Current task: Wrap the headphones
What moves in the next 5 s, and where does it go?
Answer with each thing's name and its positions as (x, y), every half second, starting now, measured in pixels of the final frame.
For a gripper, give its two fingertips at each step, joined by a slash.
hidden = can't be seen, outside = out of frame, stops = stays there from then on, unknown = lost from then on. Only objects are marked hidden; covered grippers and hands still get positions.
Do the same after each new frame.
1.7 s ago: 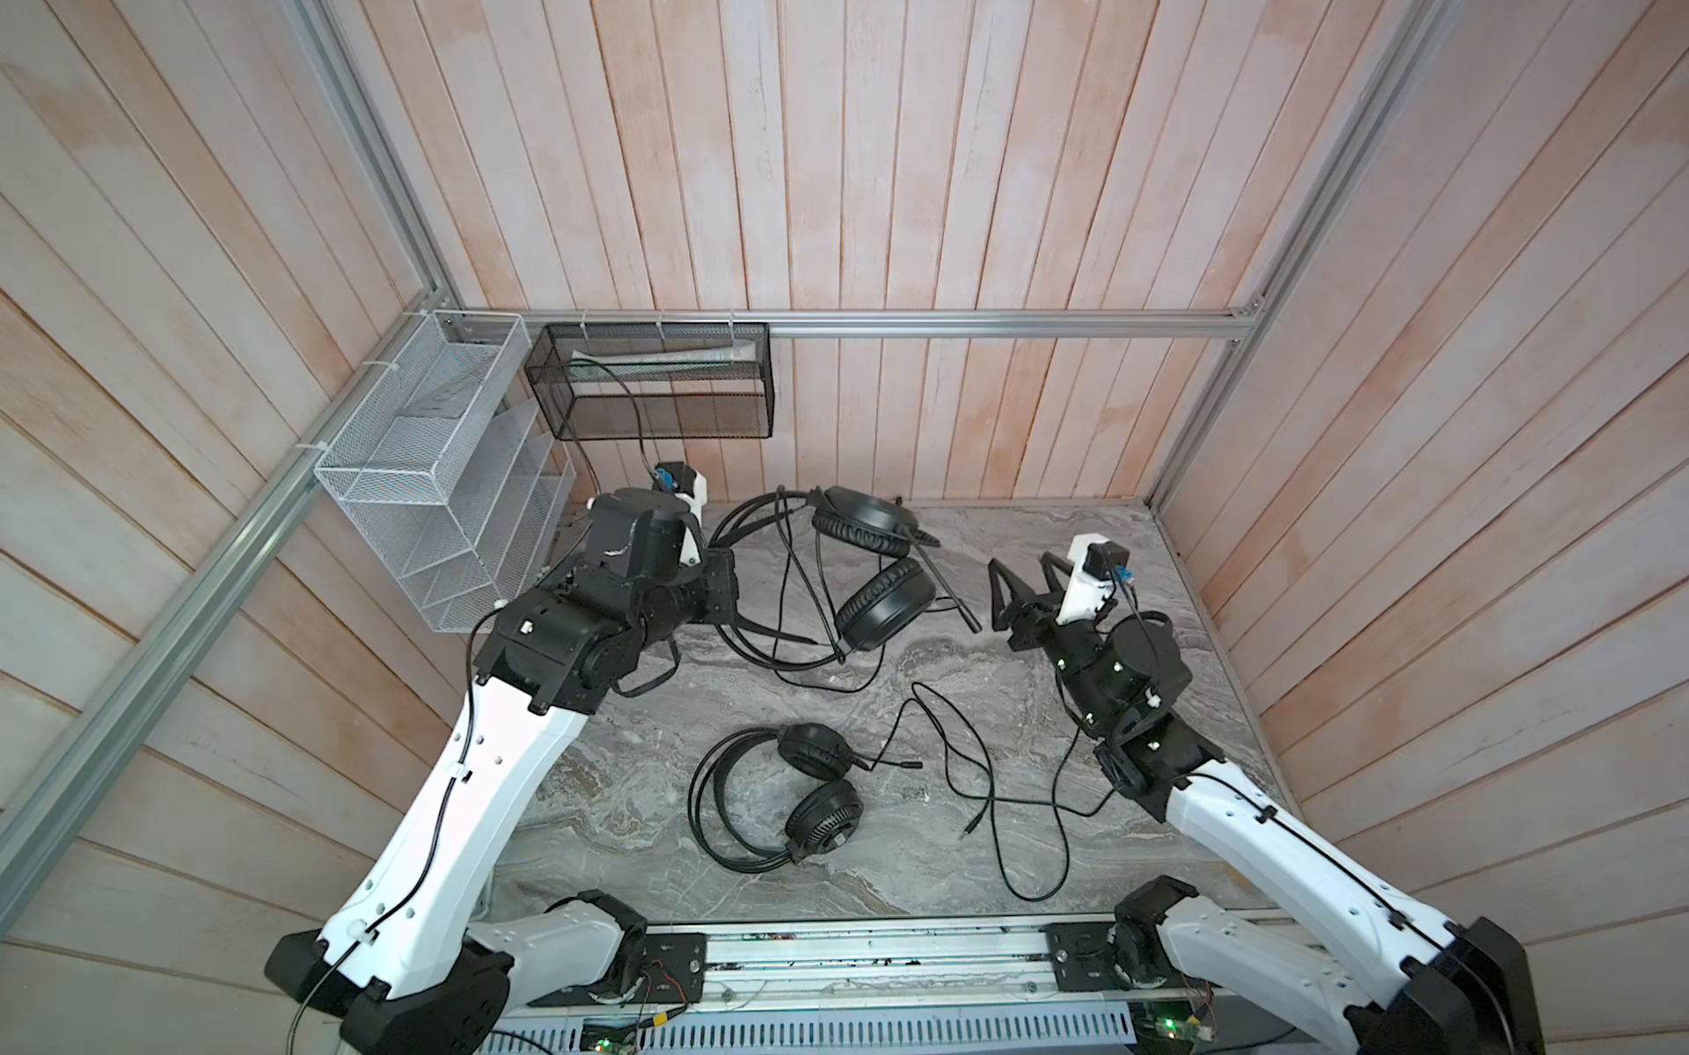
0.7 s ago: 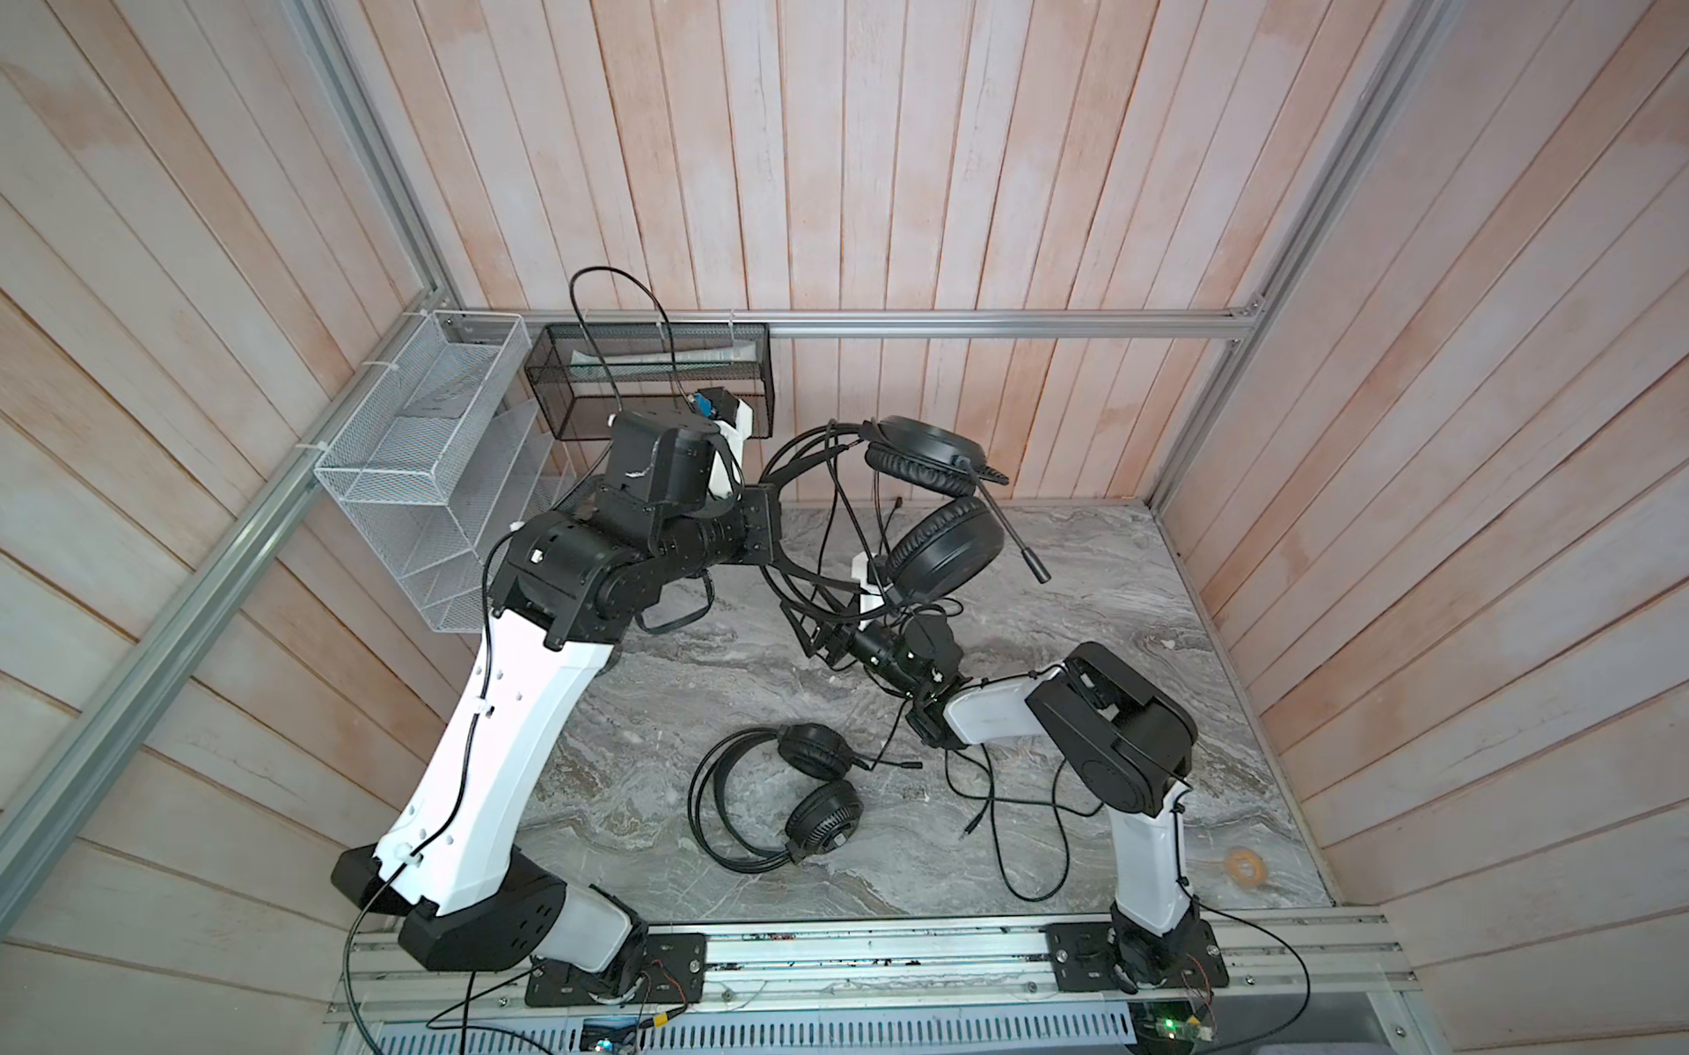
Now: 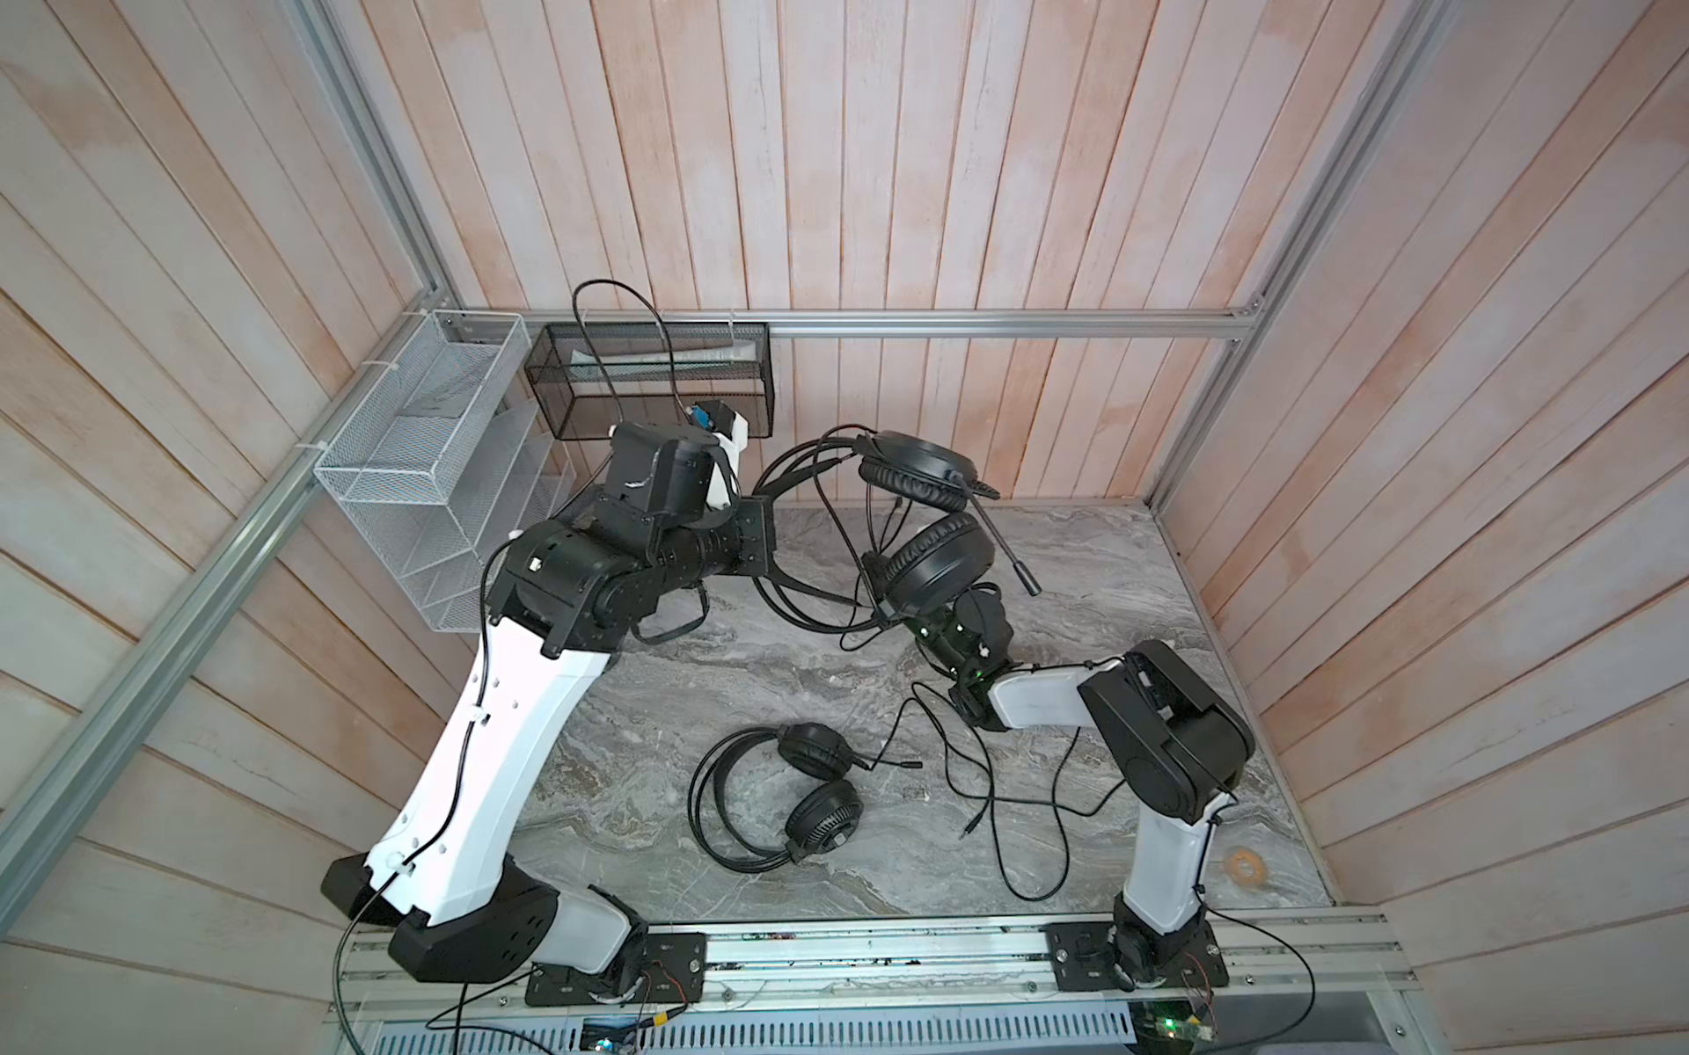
black headset with boom microphone: (884, 530) (877, 543) (869, 560) (863, 586) (858, 591) (852, 578) (821, 517) (799, 486) (801, 536) (817, 612) (832, 648)
robot's left gripper: (767, 521)/(772, 521) (763, 530)/(768, 530) (760, 546)/(764, 546) (756, 571)/(760, 572) (749, 568)/(754, 569) (735, 554)/(740, 554) (701, 509)/(706, 509) (687, 495)/(691, 495) (690, 559)/(694, 558) (734, 622)/(738, 622) (747, 642)/(750, 643)
robot's right gripper: (861, 558)/(863, 557) (912, 560)/(914, 559) (948, 542)/(949, 542) (984, 507)/(986, 506) (986, 486)/(988, 486) (957, 535)/(959, 535) (865, 621)/(868, 620) (842, 668)/(844, 665) (838, 643)/(841, 640) (869, 607)/(872, 604) (852, 586)/(862, 576)

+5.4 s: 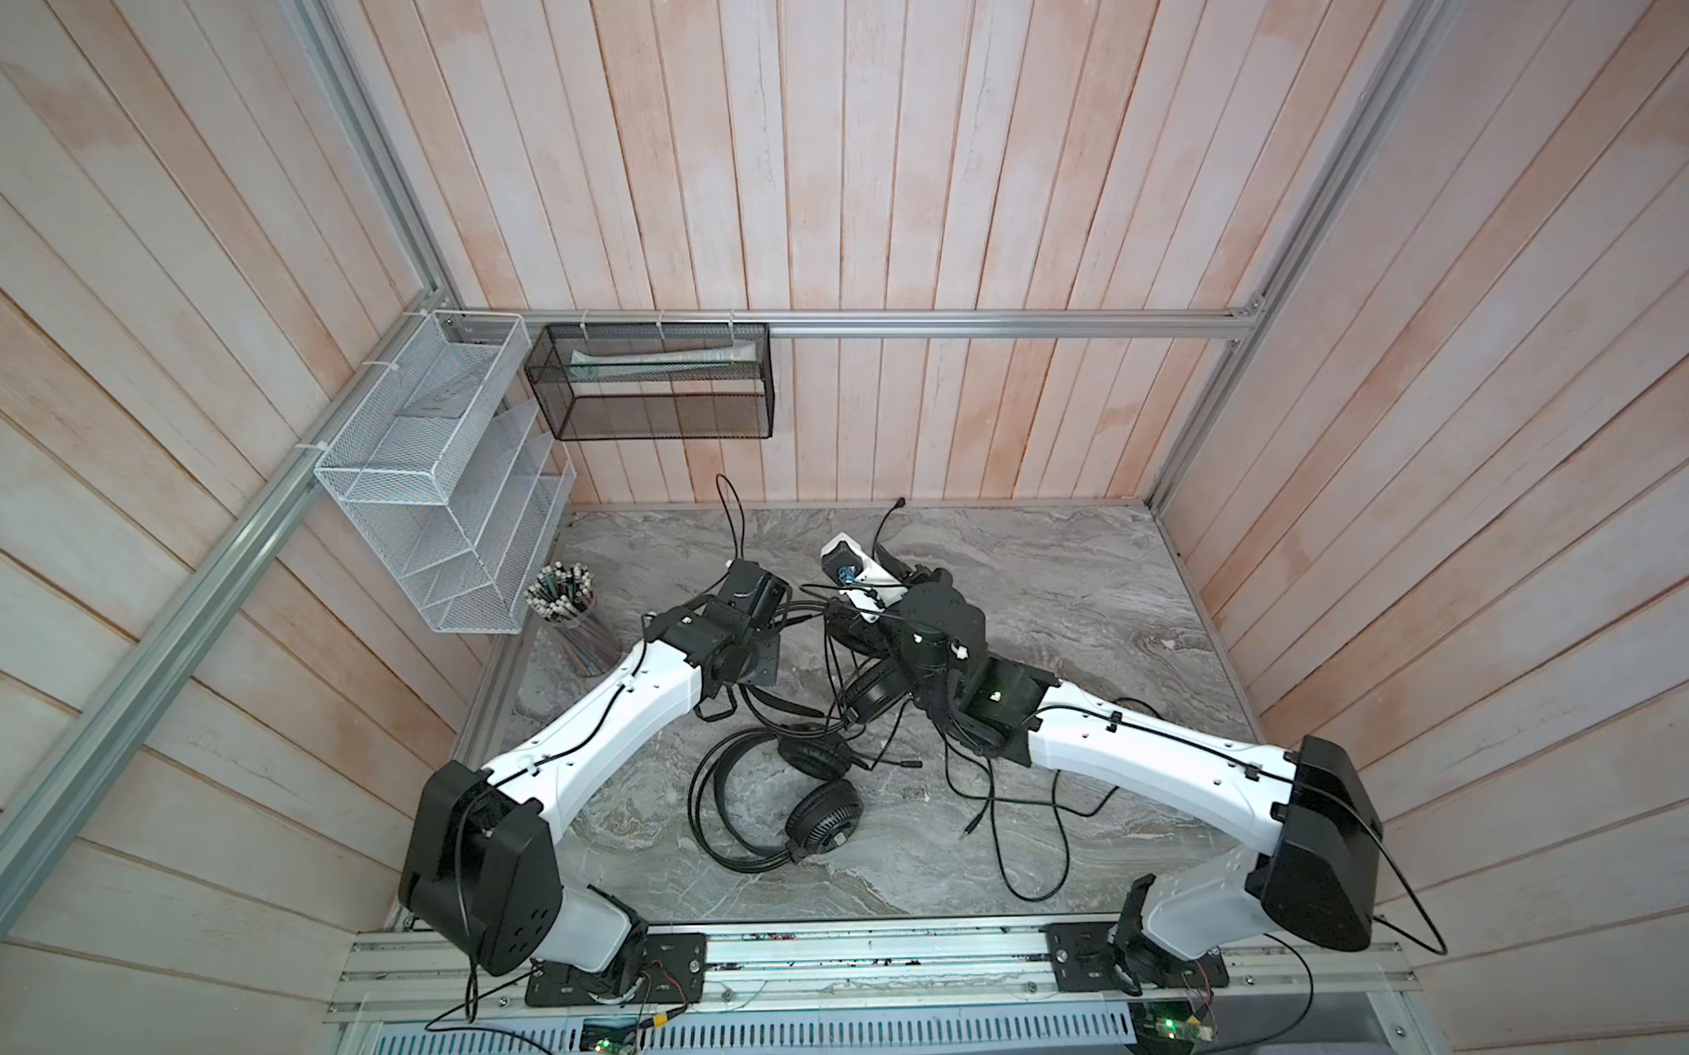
black headset with boom microphone: (837, 665) (837, 647) (837, 628) (837, 617) (833, 608) (828, 601) (825, 612) (819, 627) (825, 648) (831, 670) (822, 658)
robot's left gripper: (746, 656)/(750, 656) (747, 644)/(751, 644) (745, 620)/(748, 620) (742, 622)/(746, 622) (738, 621)/(742, 620) (732, 609)/(736, 609) (730, 627)/(734, 626) (729, 634)/(733, 634) (738, 648)/(742, 648) (741, 661)/(745, 661) (718, 646)/(722, 646)
robot's right gripper: (859, 559)/(876, 546) (968, 564)/(1020, 544) (930, 670)/(971, 647) (874, 616)/(911, 596) (925, 588)/(928, 587) (936, 659)/(939, 657) (914, 651)/(917, 648) (903, 638)/(906, 634) (853, 621)/(856, 616) (867, 566)/(870, 562) (880, 570)/(883, 566)

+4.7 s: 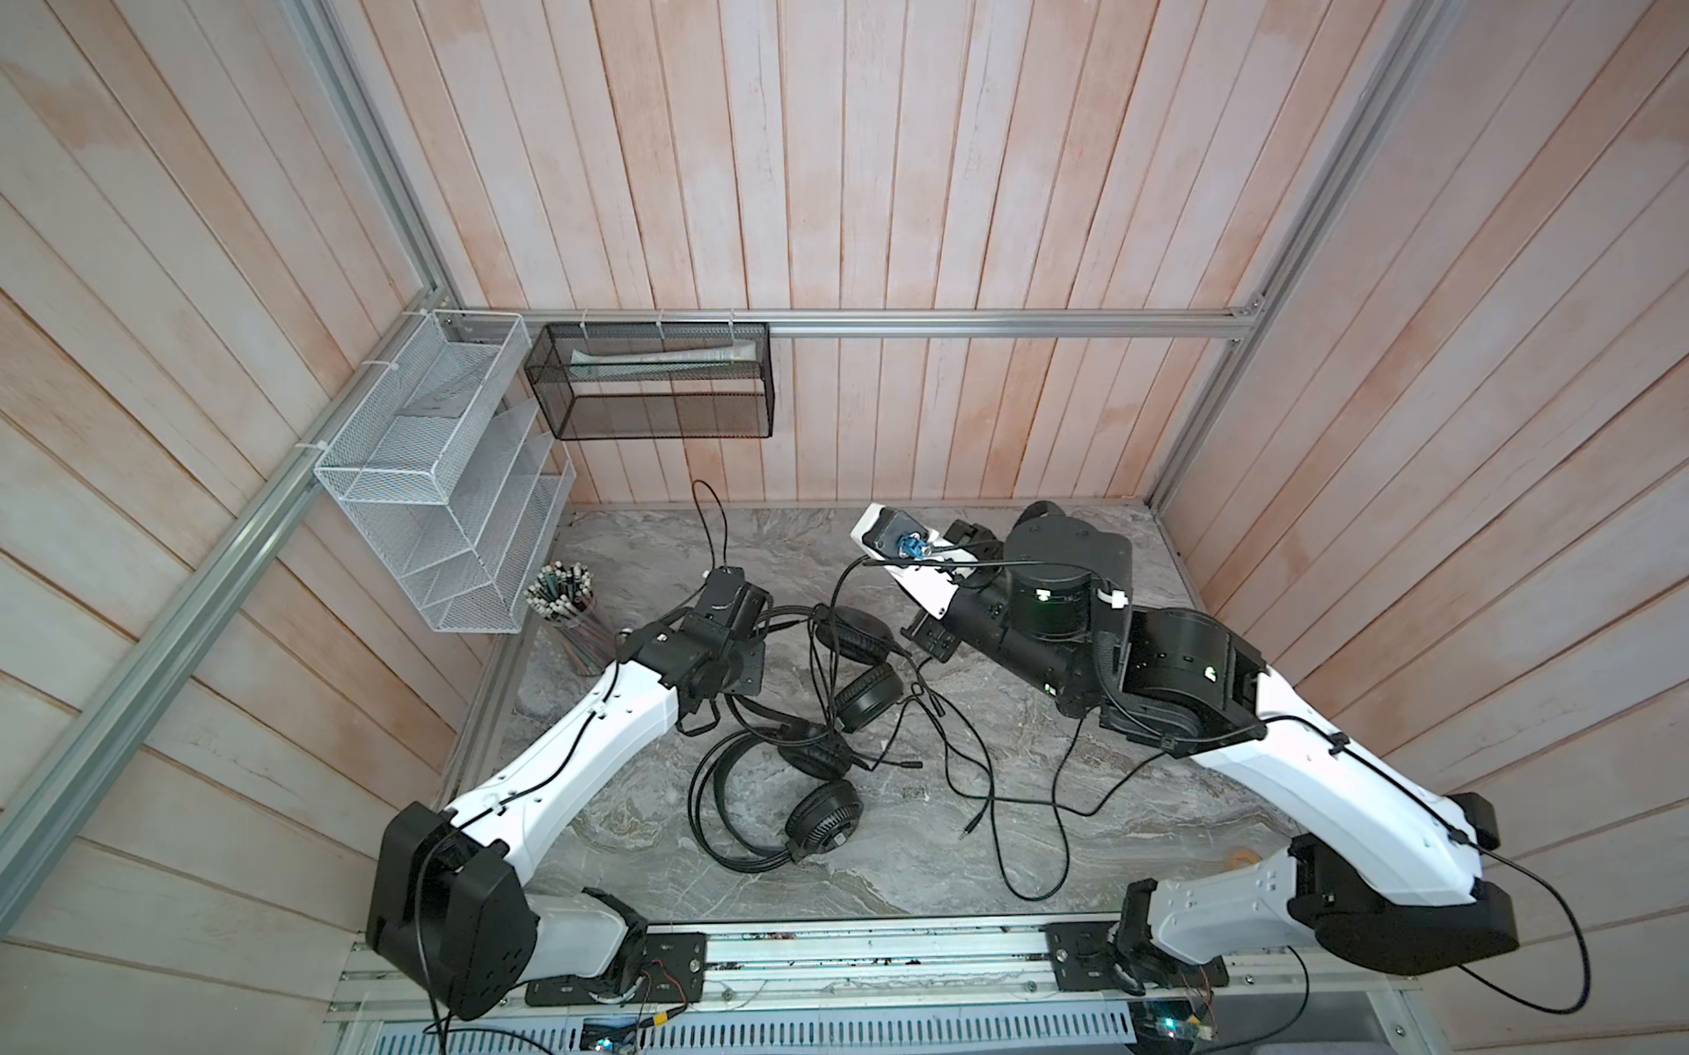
black headset with boom microphone: (826, 675) (819, 647) (816, 630) (817, 629) (818, 628) (823, 643) (828, 659) (829, 658) (833, 657) (855, 673) (869, 683)
robot's left gripper: (731, 661)/(735, 661) (717, 640)/(721, 640) (702, 618)/(706, 618) (697, 618)/(701, 618) (713, 624)/(717, 624) (752, 663)/(755, 664) (737, 652)/(741, 653) (716, 643)/(720, 643) (737, 650)/(740, 651) (767, 660)/(771, 661) (780, 659)/(784, 660)
robot's right gripper: (877, 553)/(880, 549) (881, 572)/(883, 568) (878, 572)/(881, 567) (885, 573)/(887, 569) (884, 570)/(887, 565) (864, 548)/(867, 544) (864, 562)/(866, 558) (896, 589)/(898, 585) (864, 571)/(867, 567) (860, 528)/(863, 524) (874, 511)/(877, 507)

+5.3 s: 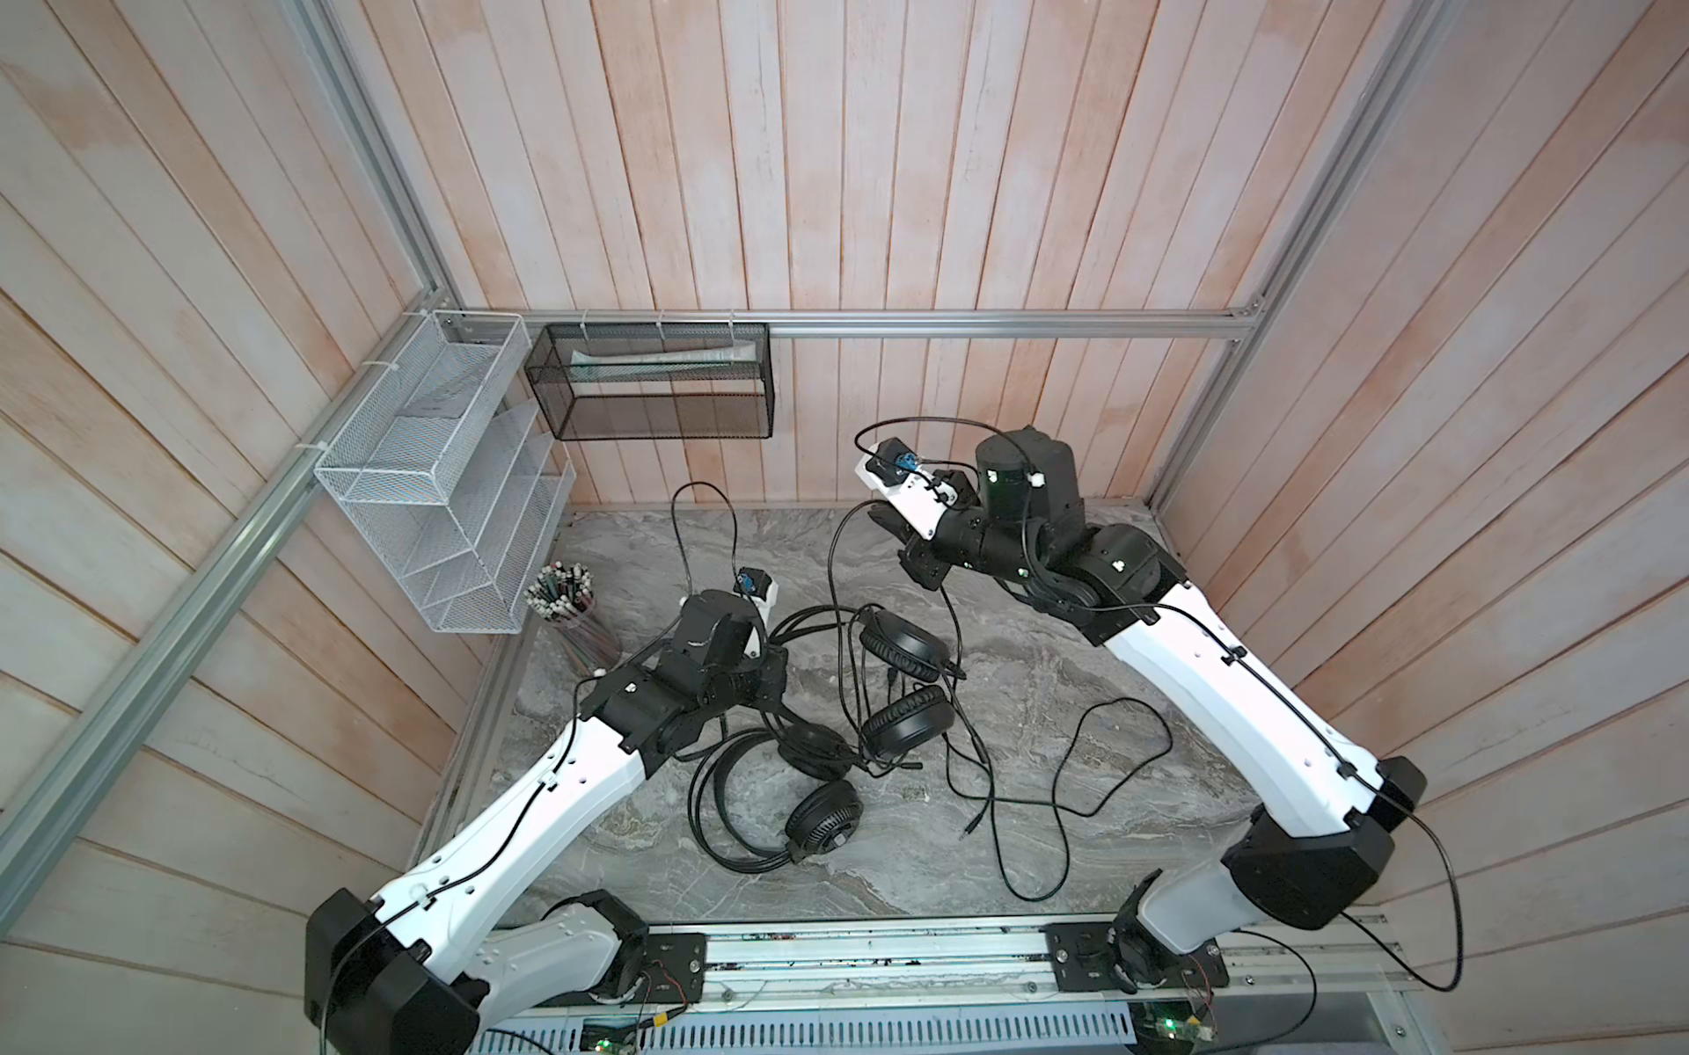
black headset with boom microphone: (871, 683) (858, 683) (889, 704) (898, 693) (900, 681) (896, 688) (880, 698) (872, 656) (875, 597) (881, 545) (888, 493)
robot's left gripper: (776, 656)/(779, 657) (762, 657)/(766, 658) (798, 669)/(802, 670) (813, 655)/(817, 656) (813, 643)/(817, 644) (808, 643)/(812, 644) (790, 652)/(794, 654) (777, 636)/(780, 638) (745, 534)/(750, 535) (742, 465)/(747, 465) (760, 461)/(765, 461)
robot's right gripper: (869, 516)/(871, 513) (896, 548)/(898, 545) (865, 497)/(867, 494) (863, 486)/(865, 483) (883, 500)/(886, 497) (898, 473)/(900, 470) (916, 438)/(918, 435) (881, 485)/(883, 483) (869, 560)/(871, 558) (867, 607)/(874, 598) (860, 627)/(870, 614)

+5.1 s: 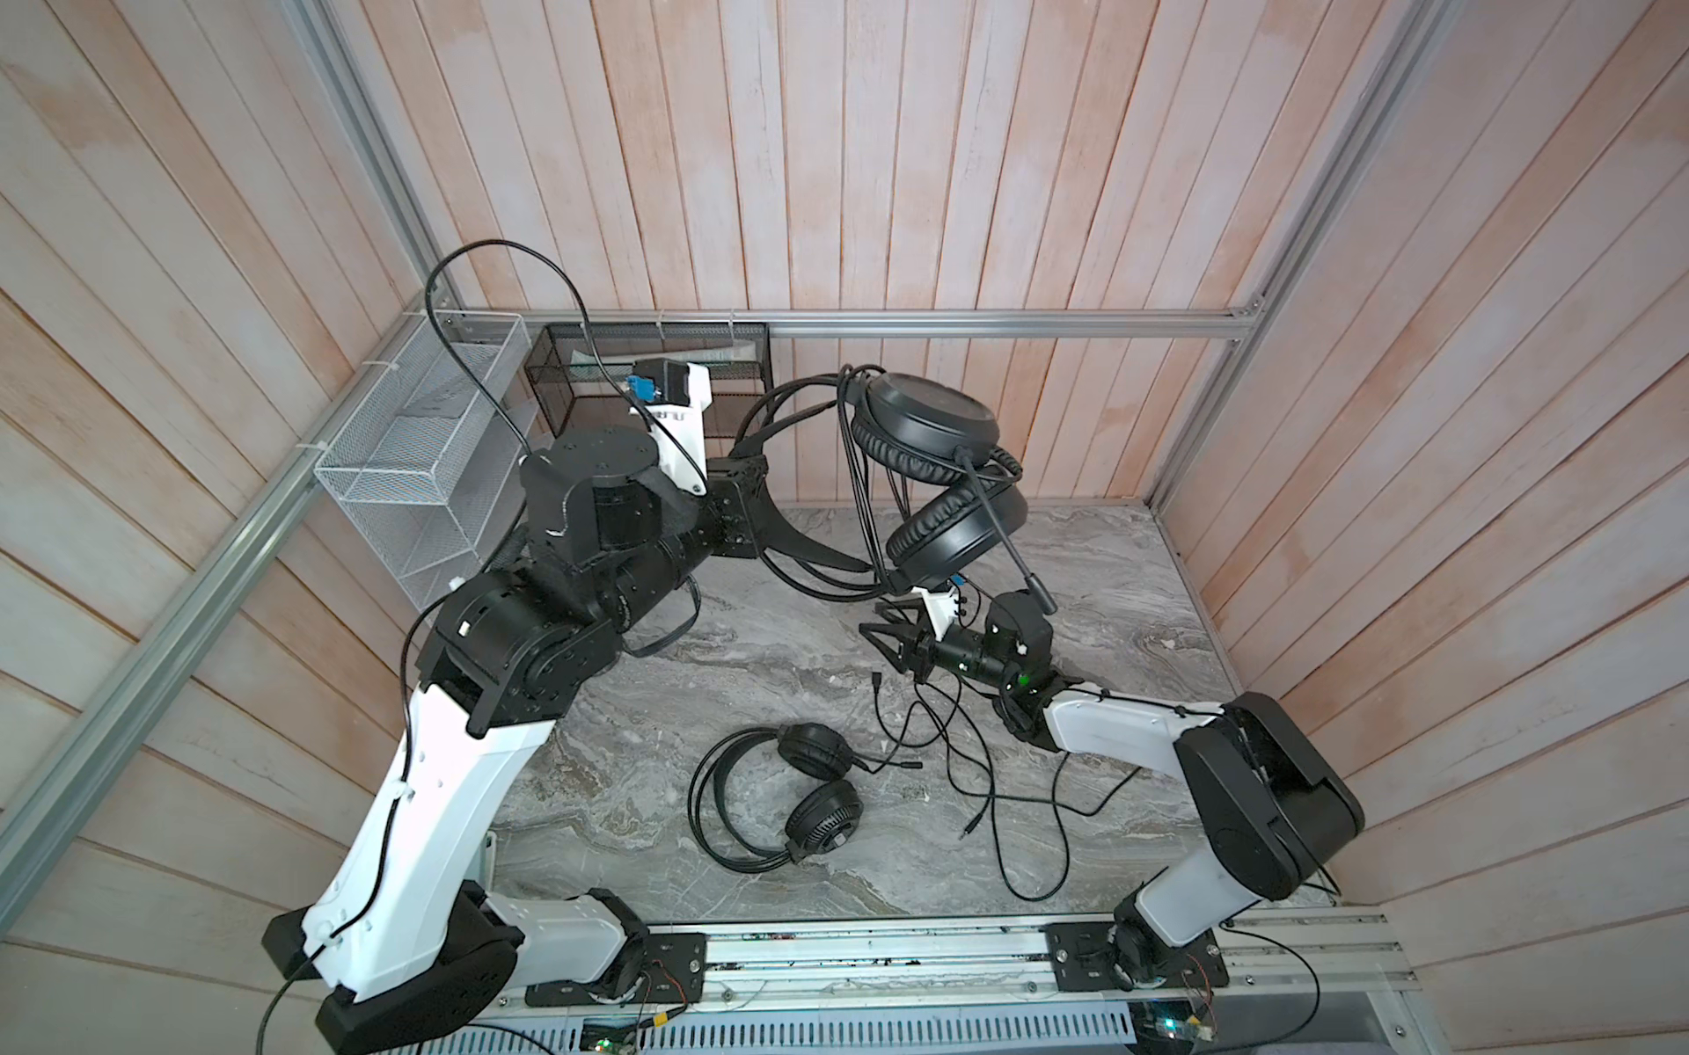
black headset with boom microphone: (889, 483) (889, 485) (894, 487) (891, 488) (878, 482) (857, 472) (856, 484) (866, 523) (901, 615) (917, 659) (911, 669)
robot's left gripper: (761, 463)/(766, 463) (759, 466)/(764, 466) (767, 467)/(771, 467) (763, 468)/(768, 468) (762, 468)/(766, 468) (744, 465)/(749, 465) (697, 446)/(701, 445) (771, 521)/(775, 522) (799, 558)/(804, 560) (817, 596)/(821, 599) (802, 610)/(806, 613)
robot's right gripper: (860, 629)/(874, 610) (868, 641)/(900, 600) (881, 669)/(906, 617) (893, 648)/(930, 605) (891, 611)/(927, 584) (913, 617)/(915, 615) (868, 699)/(869, 697) (909, 620)/(912, 616) (959, 563)/(962, 560) (959, 528)/(961, 525) (939, 528)/(941, 526)

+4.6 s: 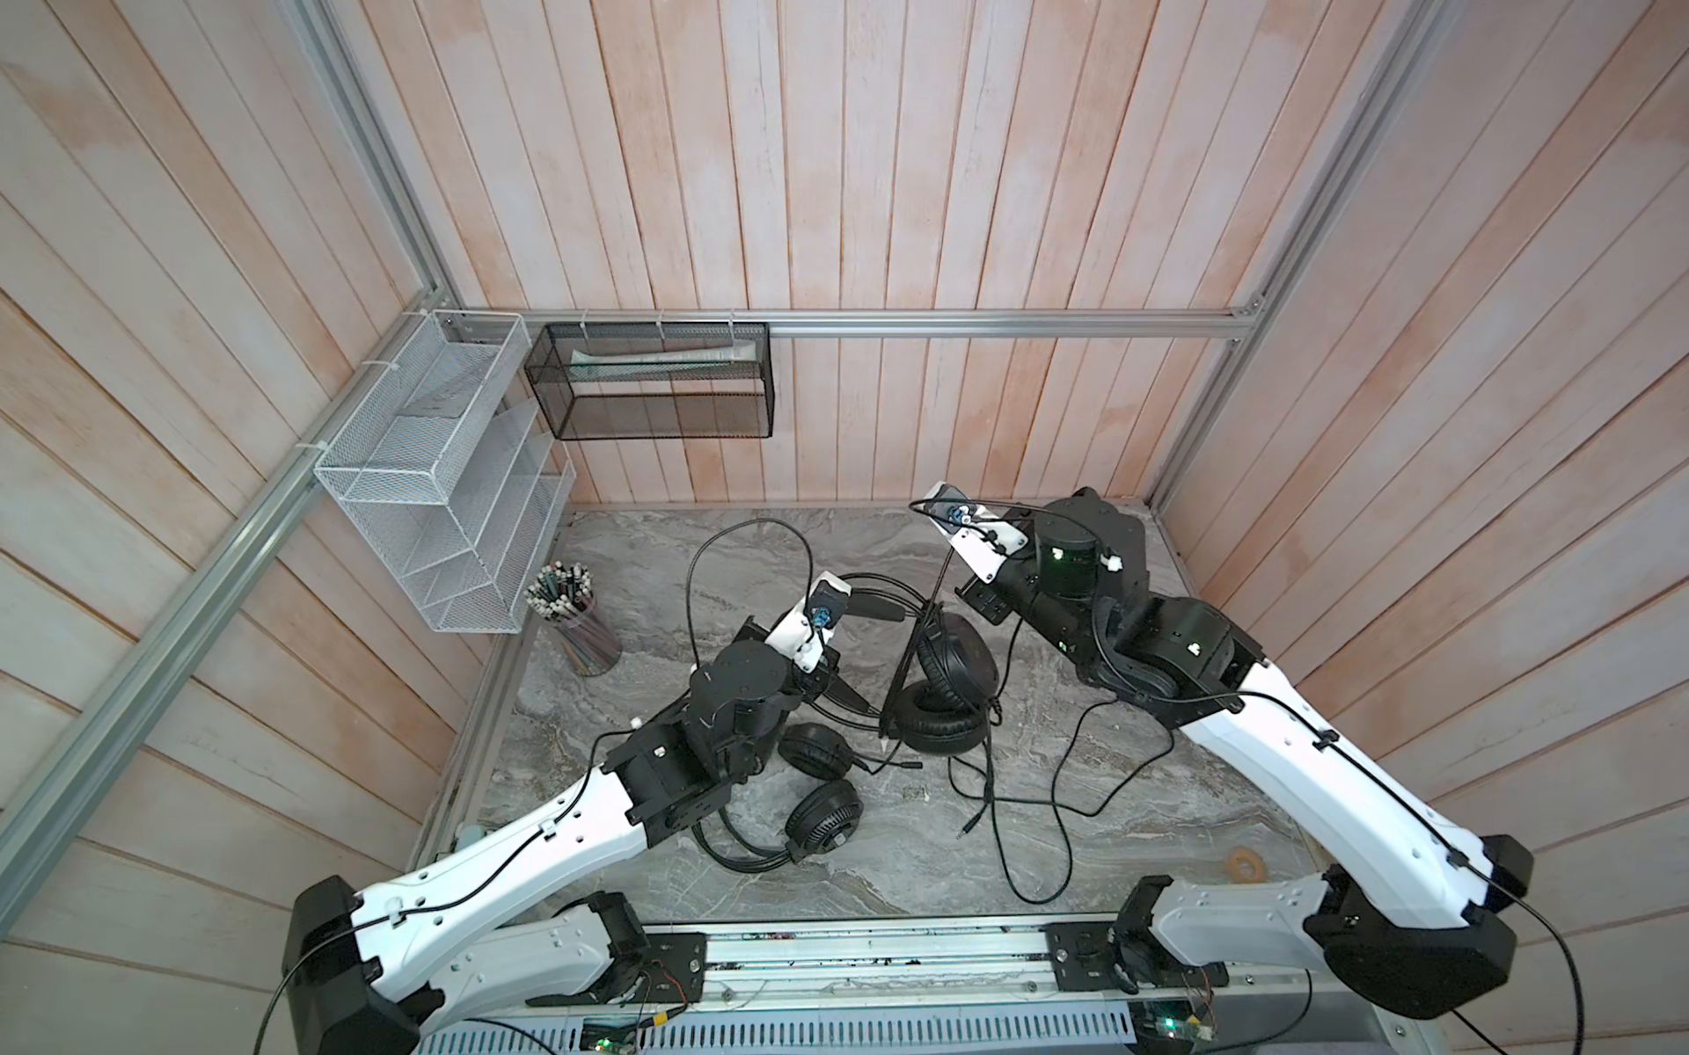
black headset with boom microphone: (913, 667) (911, 670) (929, 686) (934, 635) (877, 528) (868, 517) (876, 591) (876, 645) (876, 667) (880, 681) (884, 688)
robot's left gripper: (814, 598)/(818, 601) (801, 611)/(806, 614) (818, 591)/(823, 594) (827, 563)/(831, 566) (766, 485)/(771, 485) (759, 494)/(763, 494) (779, 587)/(783, 588) (780, 619)/(784, 620) (783, 624)/(787, 625) (785, 641)/(788, 643) (791, 642)/(795, 644)
robot's right gripper: (958, 525)/(961, 522) (932, 534)/(935, 532) (932, 559)/(947, 546) (928, 580)/(934, 573) (876, 668)/(878, 665) (856, 674)/(858, 671) (901, 640)/(904, 636) (891, 637)/(893, 633) (888, 620)/(896, 608) (890, 597)/(897, 589) (907, 567)/(915, 560)

